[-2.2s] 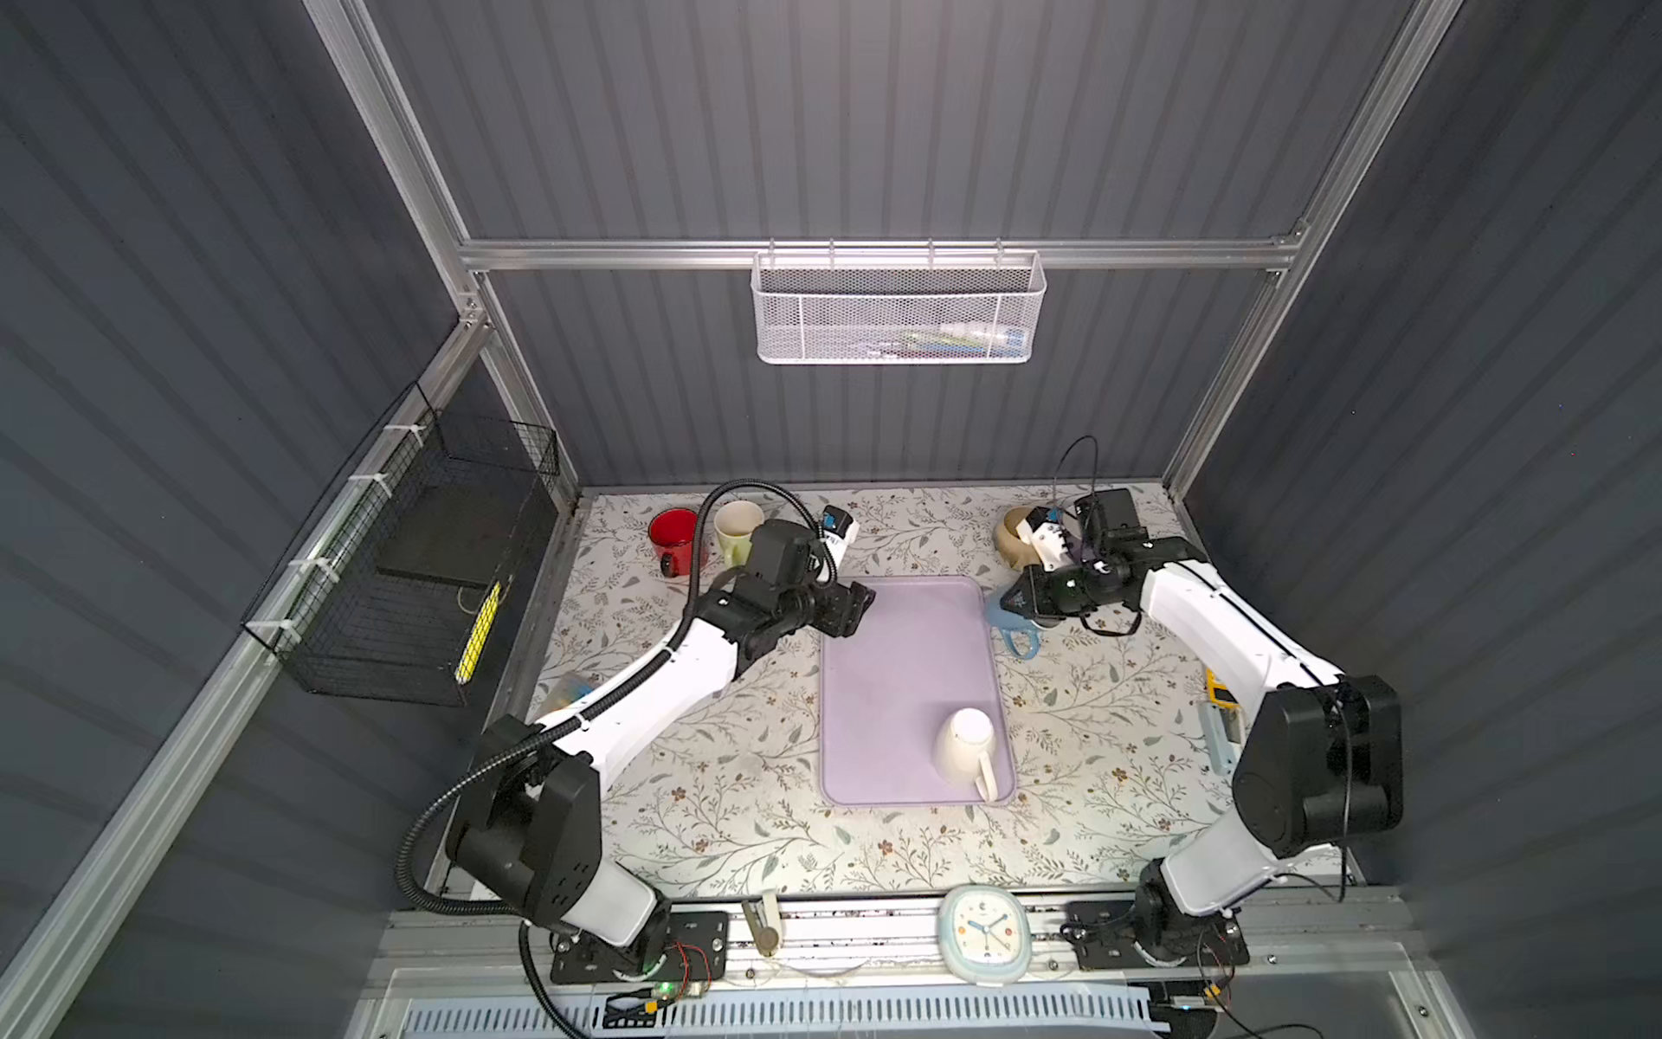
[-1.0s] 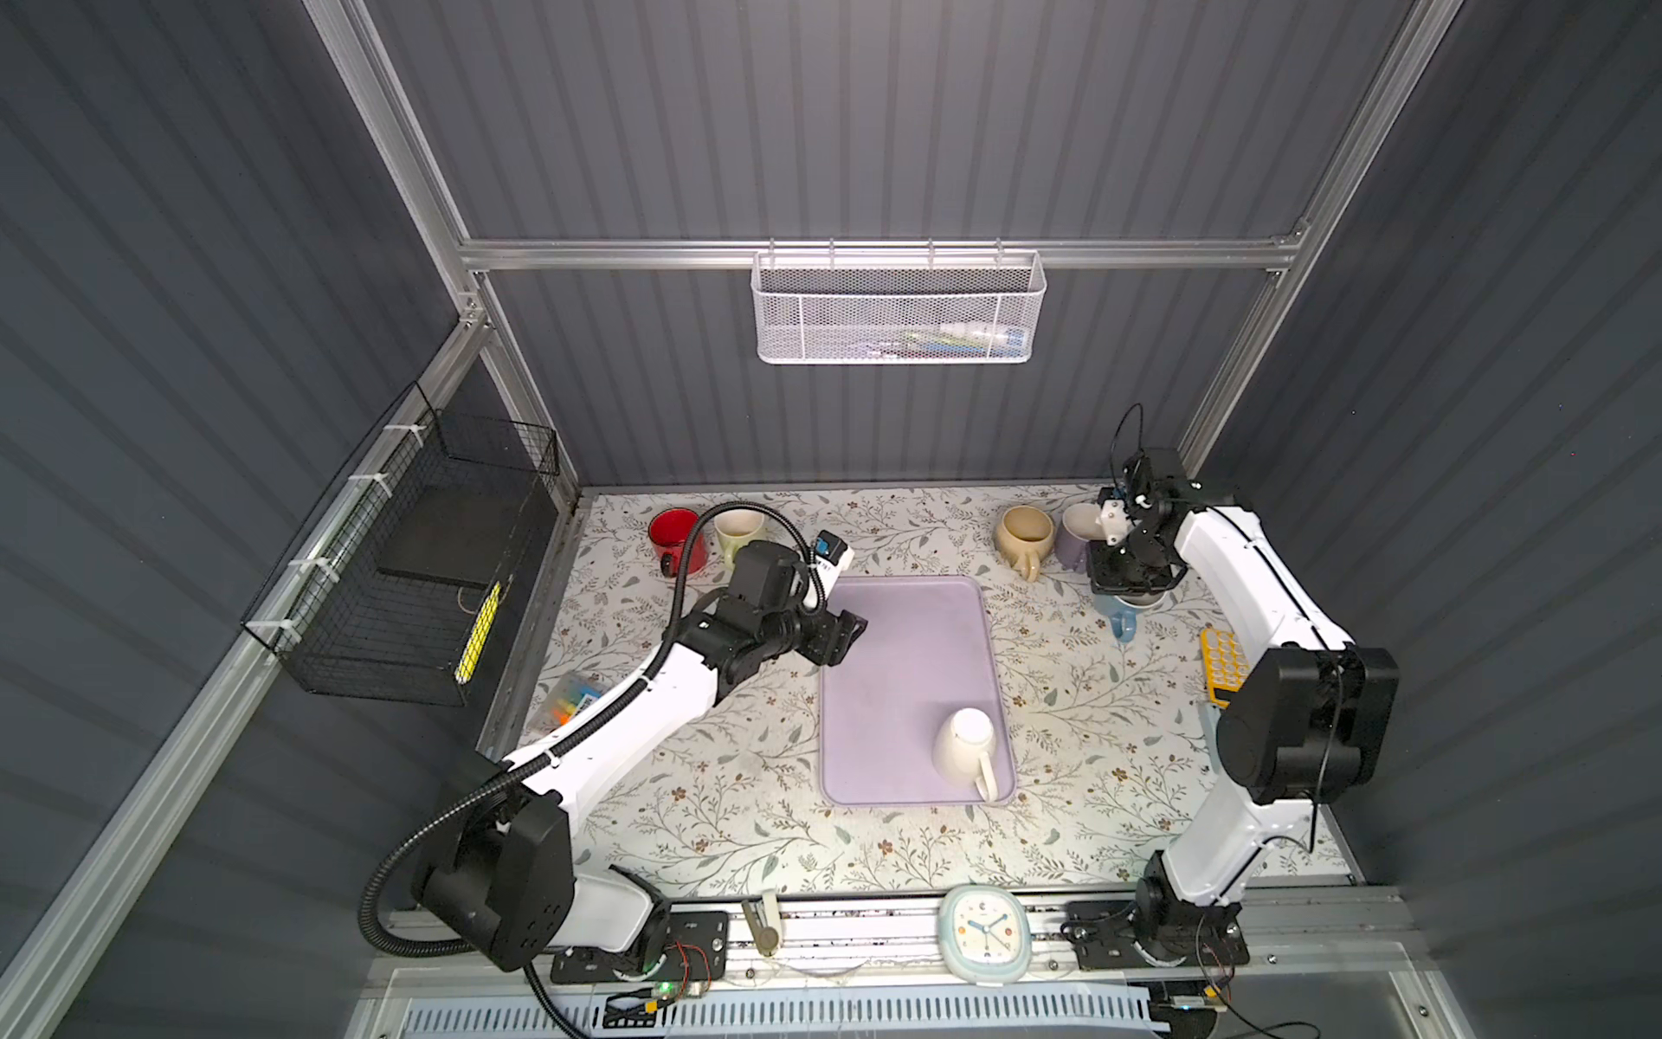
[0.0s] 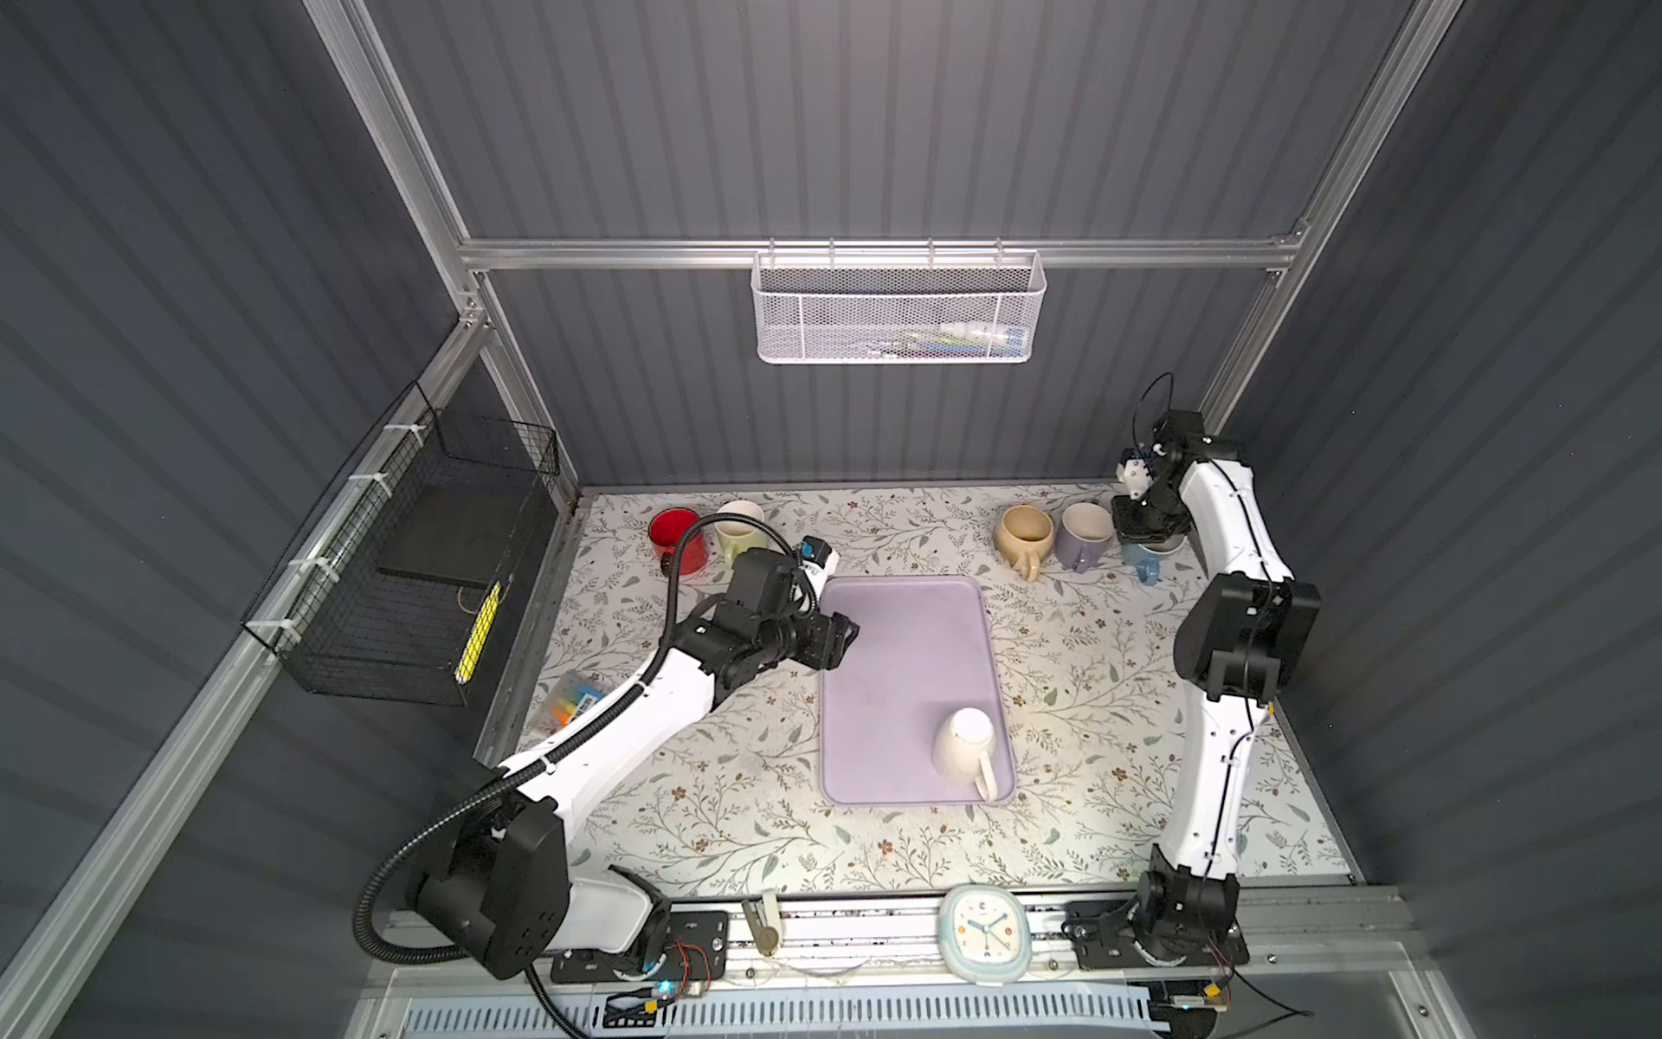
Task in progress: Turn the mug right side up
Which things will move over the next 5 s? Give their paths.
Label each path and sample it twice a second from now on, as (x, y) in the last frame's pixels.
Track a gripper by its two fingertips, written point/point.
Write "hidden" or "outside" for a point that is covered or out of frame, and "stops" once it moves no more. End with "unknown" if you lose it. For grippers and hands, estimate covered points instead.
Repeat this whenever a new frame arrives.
robot's left gripper: (822, 616)/(859, 630) (813, 619)/(851, 629) (815, 625)/(855, 636) (819, 629)/(858, 641) (819, 630)/(859, 642) (820, 630)/(860, 642) (819, 632)/(859, 644) (817, 636)/(858, 650) (815, 606)/(856, 624) (812, 594)/(850, 609) (809, 565)/(846, 578)
robot's right gripper: (1123, 541)/(1126, 541) (1122, 548)/(1126, 548) (1121, 544)/(1124, 543) (1119, 542)/(1122, 542) (1116, 536)/(1127, 535) (1116, 529)/(1133, 528) (1117, 516)/(1138, 515) (1105, 482)/(1129, 480) (1060, 527)/(1087, 523) (1029, 610)/(1060, 603) (1001, 685)/(1032, 672)

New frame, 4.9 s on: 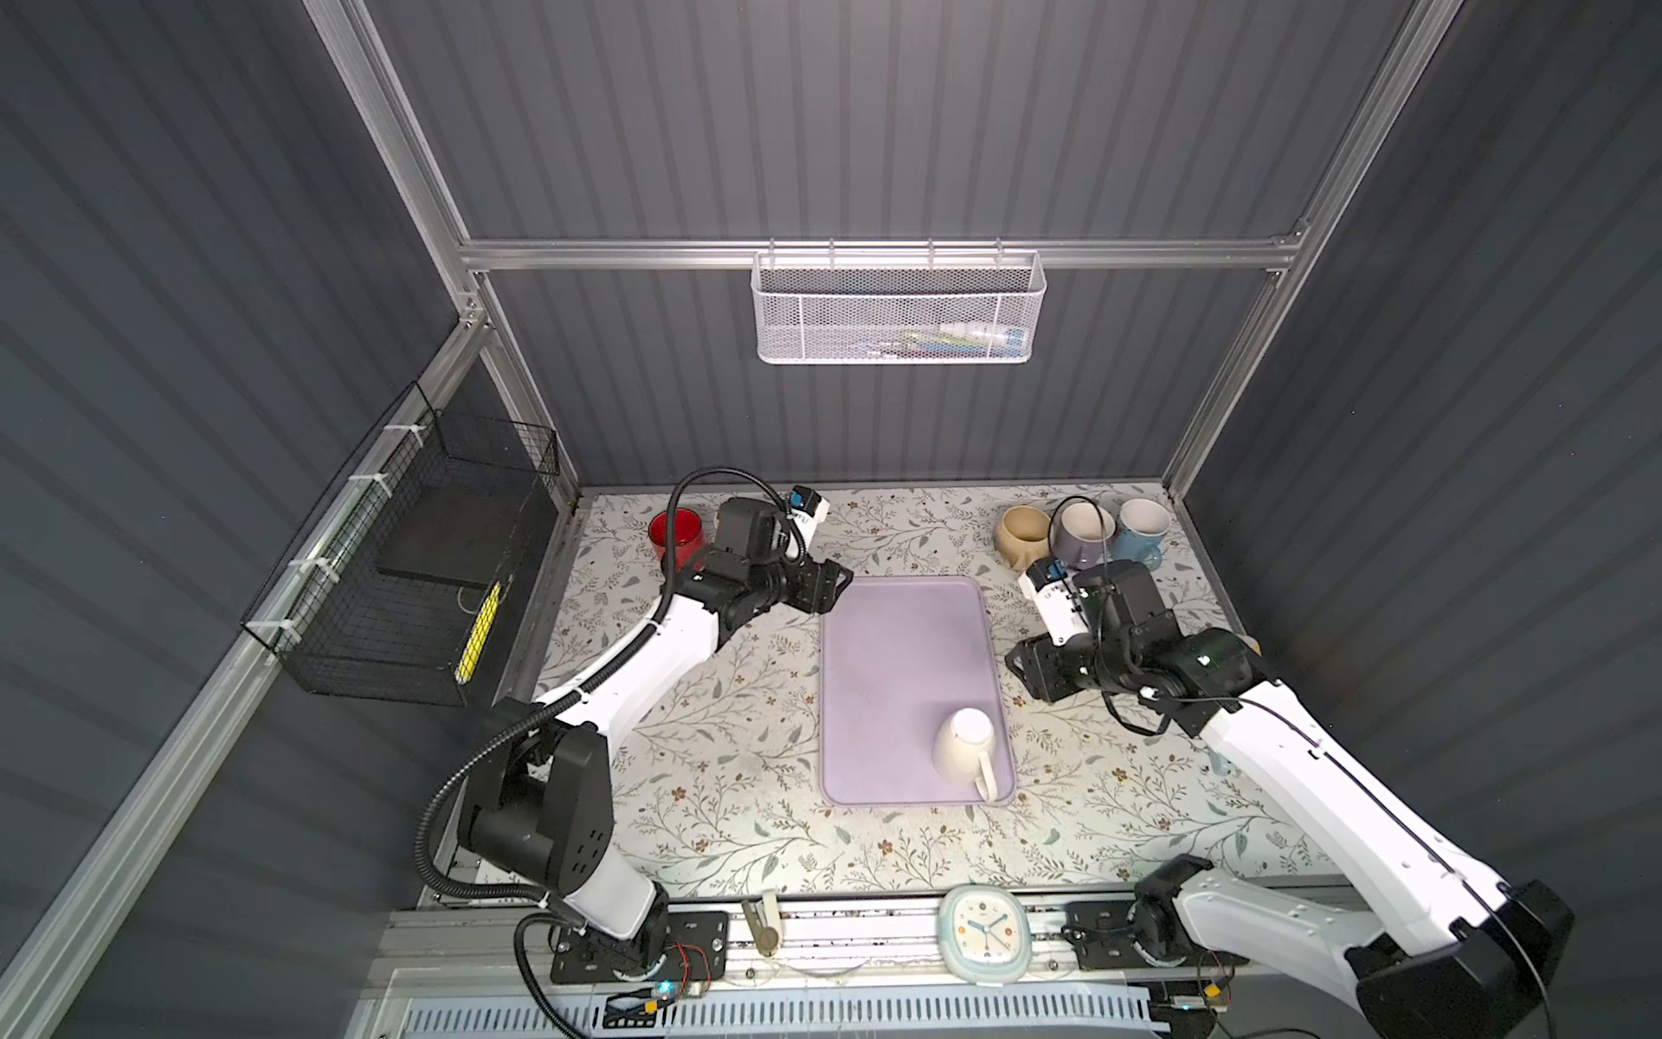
white mug: (966, 748) (966, 748) (966, 748) (966, 748) (966, 748) (967, 747) (968, 745) (969, 743) (974, 735) (982, 725) (988, 665)
robot's right gripper: (1008, 660)/(1039, 649) (995, 763)/(1024, 752) (984, 793)/(1014, 784) (975, 795)/(1003, 785) (975, 787)/(996, 780) (982, 789)/(1003, 783) (990, 797)/(1010, 791) (985, 793)/(1000, 788) (987, 790)/(994, 787) (1000, 774)/(1007, 772) (1004, 711)/(1011, 710)

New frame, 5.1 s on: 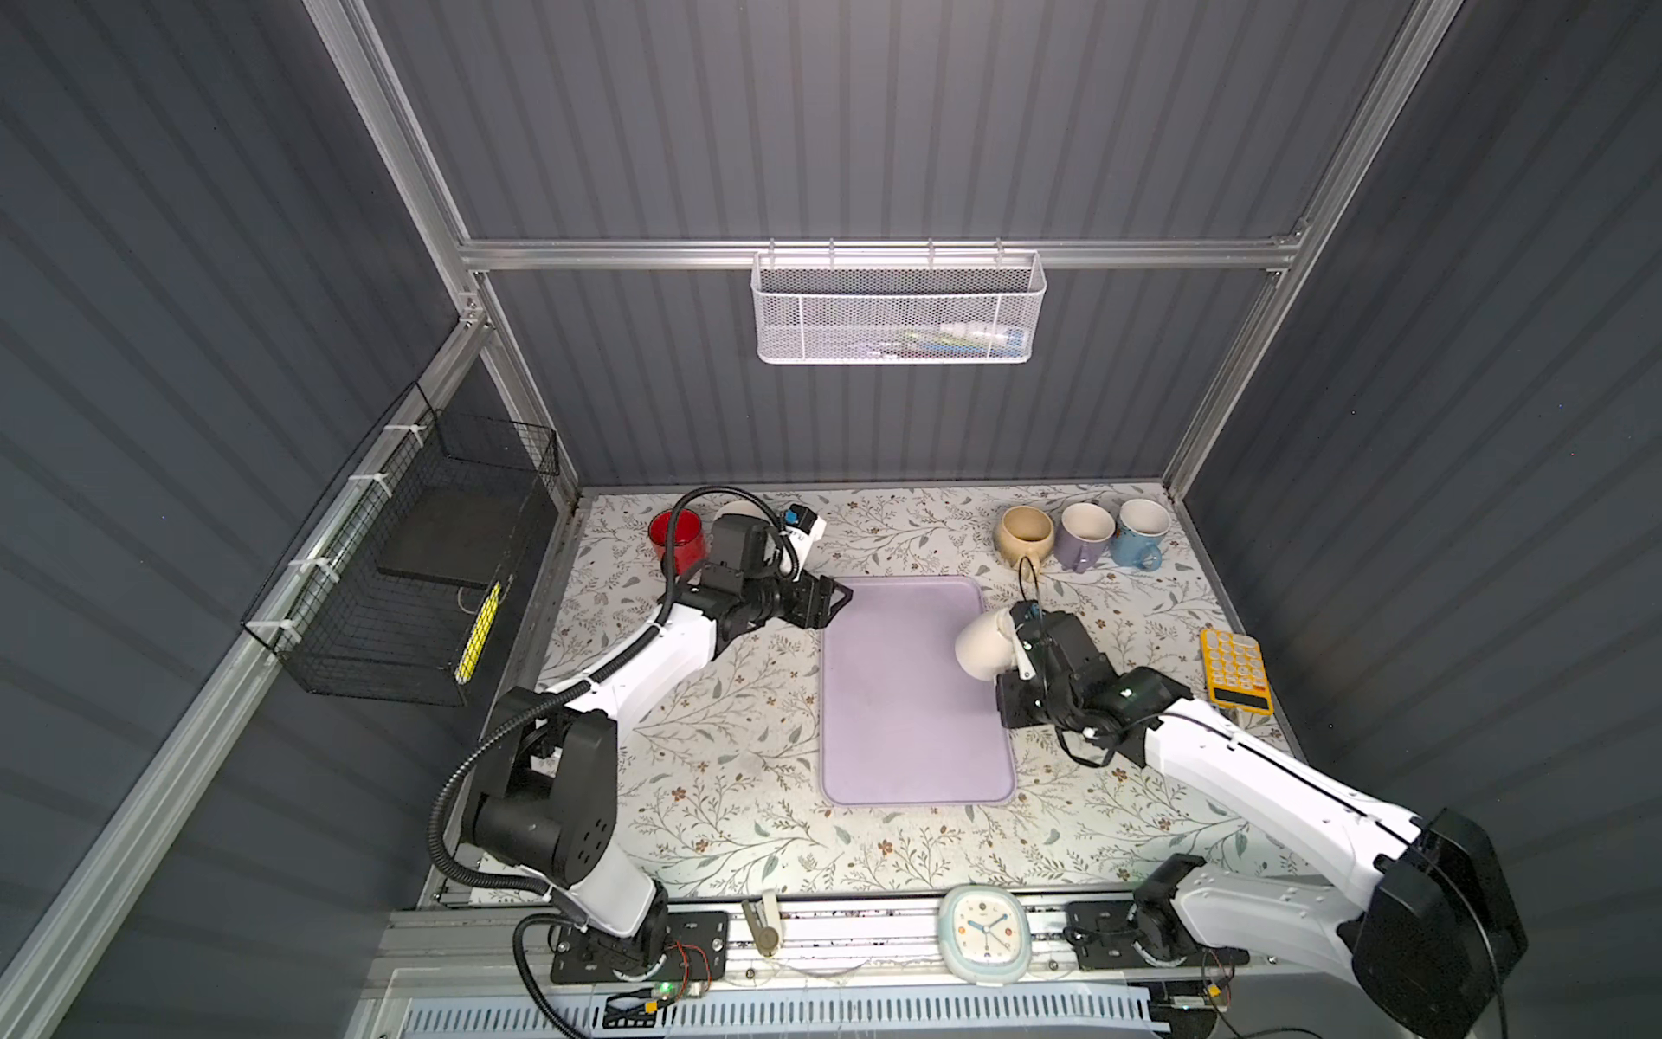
white mug: (989, 644) (979, 610) (969, 576) (960, 545) (955, 538) (952, 538) (949, 536) (945, 534) stops
robot's left gripper: (822, 583)/(855, 595) (830, 592)/(861, 602) (840, 586)/(869, 595) (876, 577)/(904, 588) (896, 558)/(921, 571) (906, 548)/(930, 559) (918, 541)/(940, 553) (930, 541)/(943, 548) (935, 536)/(944, 542) stops
robot's right gripper: (1001, 689)/(1008, 688) (979, 628)/(984, 627) (965, 610)/(970, 610) (954, 590)/(958, 590) (946, 581)/(949, 582) (944, 587)/(947, 588) (938, 585)/(940, 585) (934, 580)/(936, 580) (924, 582)/(925, 582) stops

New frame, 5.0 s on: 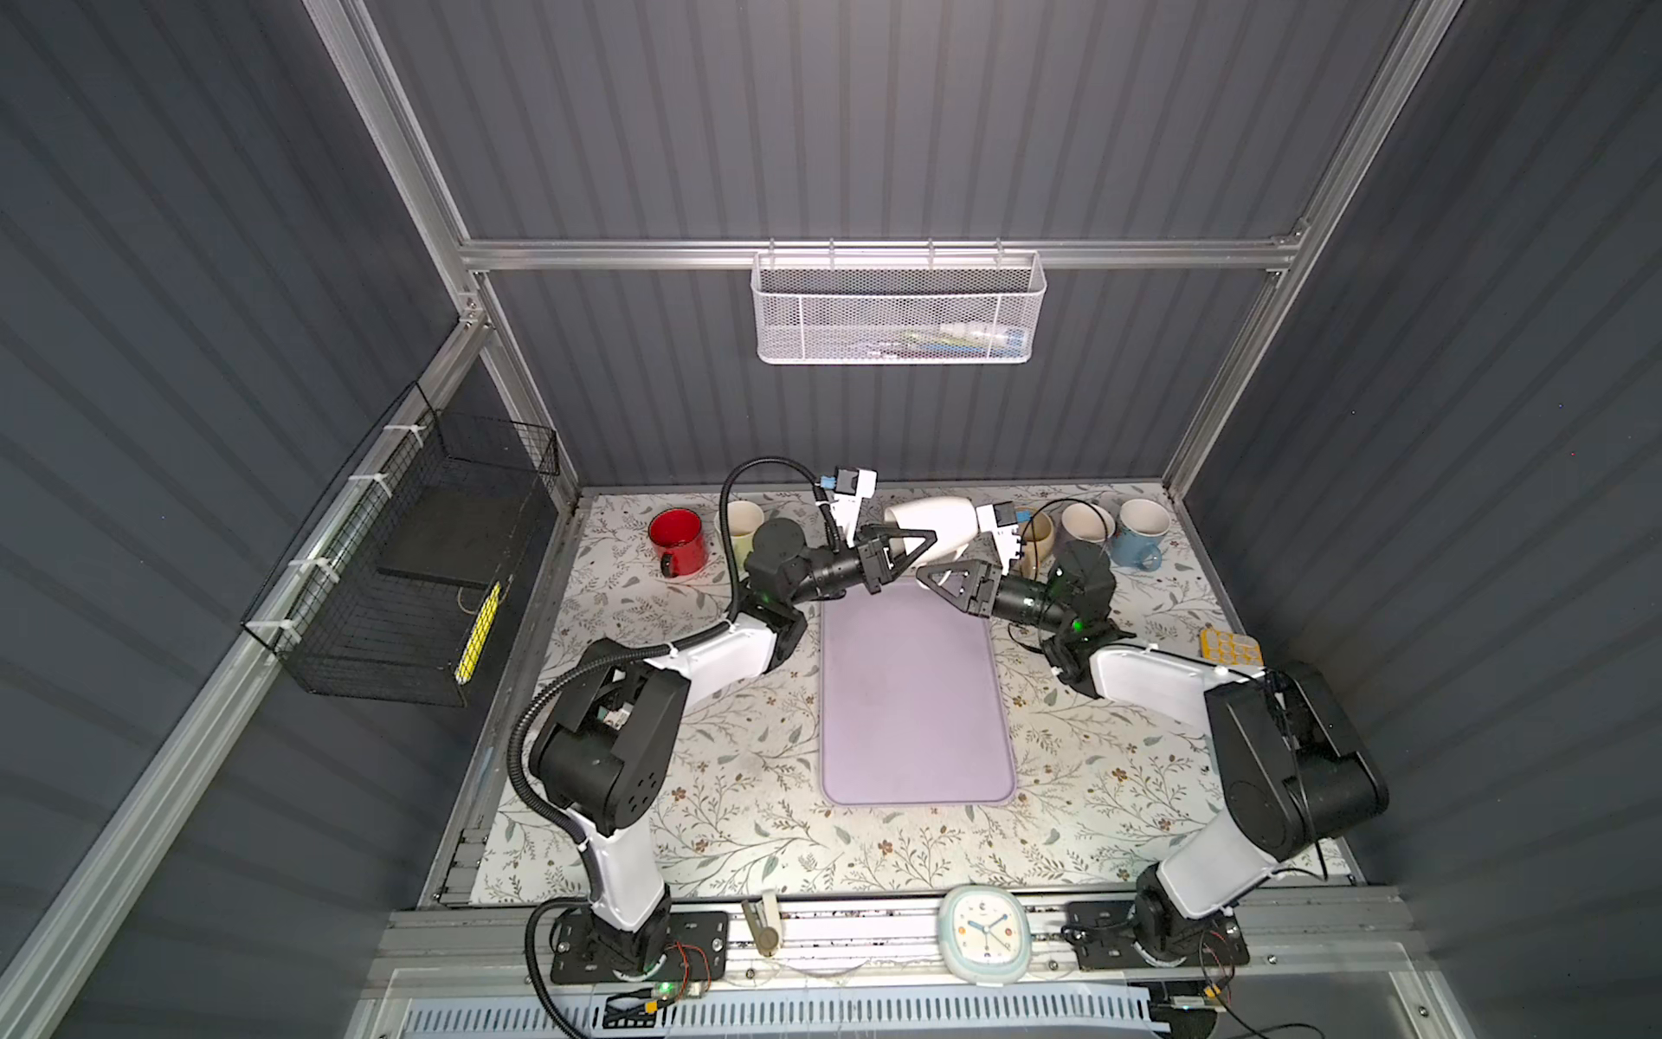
white mug: (932, 530) (916, 528) (901, 530) (885, 525) (863, 509) (839, 514) (815, 519) (804, 531) (797, 538) stops
robot's left gripper: (939, 533)/(940, 534) (926, 537)/(927, 538) (910, 534)/(912, 535) (898, 530)/(900, 531) (875, 495)/(878, 496) (850, 514)/(853, 515) (838, 521)/(841, 522) (823, 537)/(826, 538) (814, 544)/(817, 545) stops
robot's right gripper: (918, 575)/(921, 575) (917, 581)/(920, 582) (919, 581)/(922, 582) (921, 584)/(924, 585) (920, 589)/(923, 591) (919, 596)/(922, 599) (918, 599)/(922, 602) (920, 610)/(924, 613) stops

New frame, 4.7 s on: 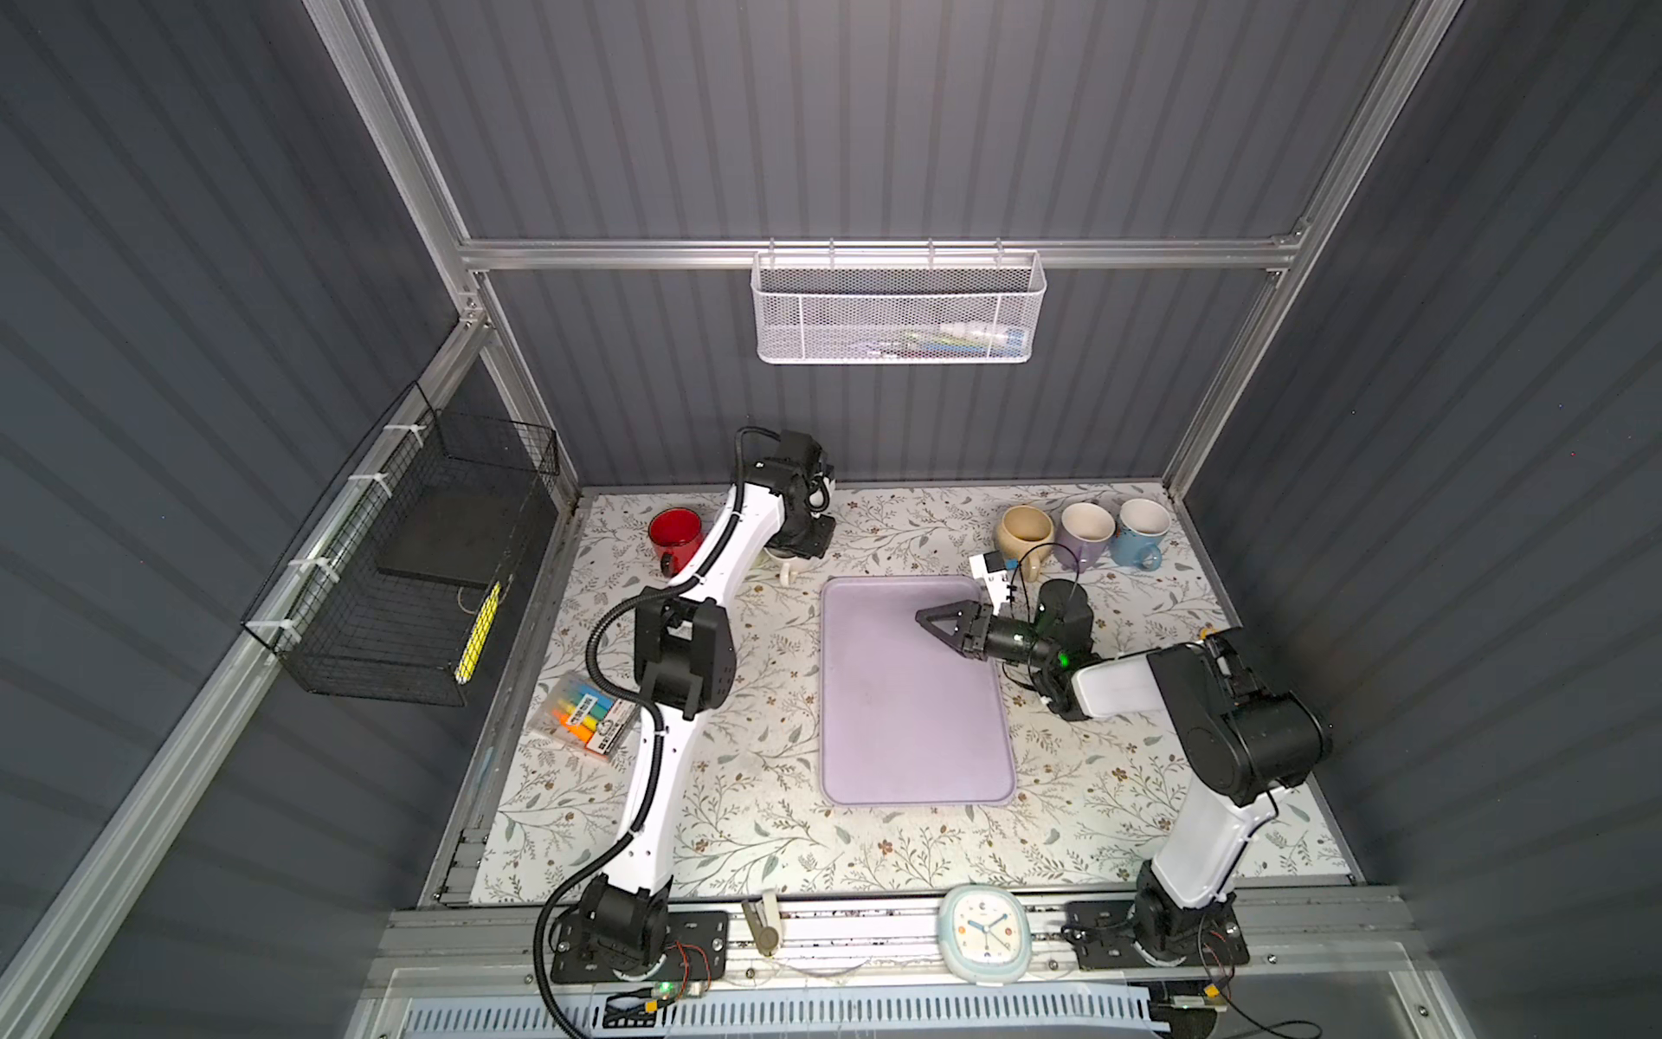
robot's left gripper: (815, 551)/(818, 552) (818, 552)/(820, 552) (818, 551)/(821, 552) (819, 552)/(821, 552) (814, 547)/(826, 550) (814, 542)/(828, 546) (812, 537)/(831, 543) (811, 535)/(834, 542) (809, 534)/(840, 543) (813, 510)/(854, 525) (803, 480)/(858, 504)

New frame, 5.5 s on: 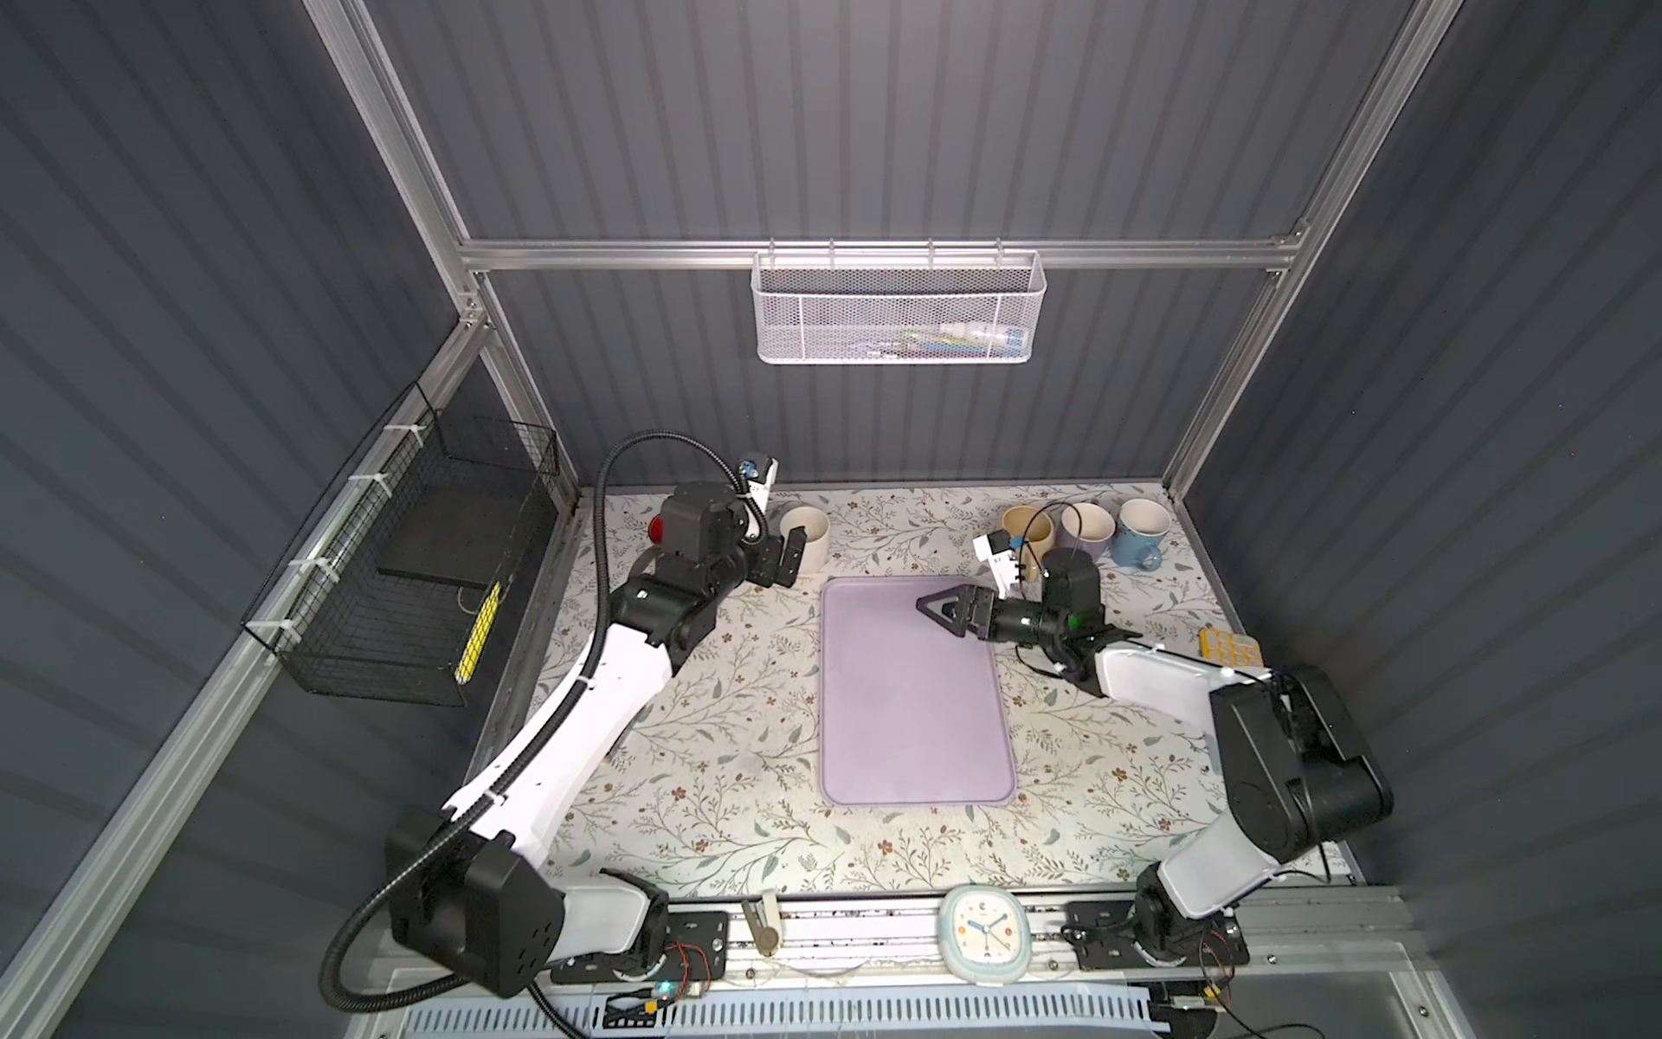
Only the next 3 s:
robot's left gripper: (738, 508)/(805, 532) (672, 574)/(744, 577) (636, 637)/(703, 624) (630, 652)/(692, 639) (634, 644)/(695, 634) (648, 636)/(708, 631) (650, 636)/(710, 631)
robot's right gripper: (919, 605)/(942, 609) (974, 570)/(1024, 555) (1069, 621)/(1138, 623) (1125, 639)/(1190, 663) (1111, 624)/(1175, 642) (1088, 621)/(1151, 630) (1088, 615)/(1150, 622)

